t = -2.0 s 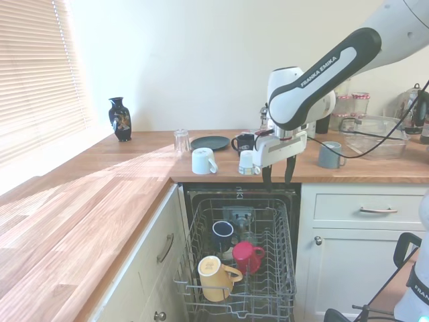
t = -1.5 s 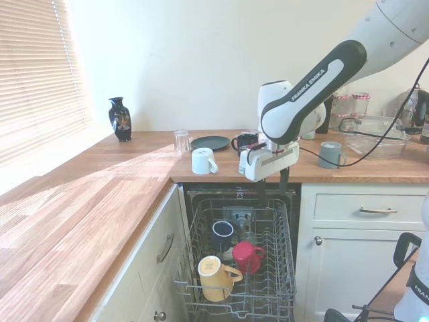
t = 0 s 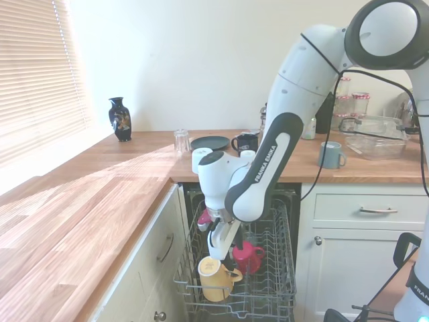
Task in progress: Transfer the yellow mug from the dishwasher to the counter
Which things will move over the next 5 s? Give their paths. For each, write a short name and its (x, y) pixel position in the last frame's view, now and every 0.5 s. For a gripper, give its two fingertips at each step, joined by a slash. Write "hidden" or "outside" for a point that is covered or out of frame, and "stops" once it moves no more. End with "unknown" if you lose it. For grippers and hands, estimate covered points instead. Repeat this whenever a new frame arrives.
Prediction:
yellow mug: (217, 278) (217, 278) (217, 278) (217, 279) (217, 279) (217, 280) (216, 280) (215, 281) (214, 283) (214, 286) (215, 287)
gripper: (239, 249)/(231, 269) (241, 258)/(236, 279) (239, 264)/(235, 286) (235, 269)/(233, 292) (230, 268)/(228, 290) (228, 270)/(226, 293) (229, 269)/(227, 291) (233, 270)/(232, 292) (231, 274)/(229, 296) (233, 280)/(231, 294) (232, 287)/(232, 292)

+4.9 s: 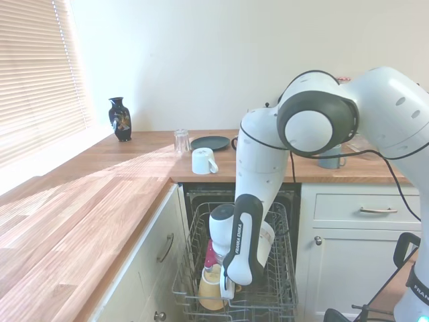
yellow mug: (214, 287) (215, 287) (207, 274) (200, 255) (193, 221) (207, 188) (240, 174) (271, 168) (282, 165) (290, 161) (291, 160)
gripper: (232, 287)/(232, 292) (231, 287)/(231, 290) (225, 281)/(225, 284) (216, 258)/(215, 261) (209, 225)/(208, 228) (218, 199)/(217, 201) (250, 185)/(248, 186) (281, 181)/(279, 183) (304, 173)/(302, 174) stops

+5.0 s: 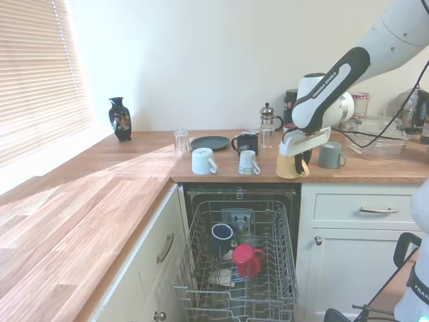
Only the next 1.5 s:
yellow mug: (291, 160) (282, 157) (279, 155) (277, 155)
gripper: (301, 172)/(299, 173) (292, 169)/(290, 169) (287, 167)/(285, 168) (285, 167)/(283, 168)

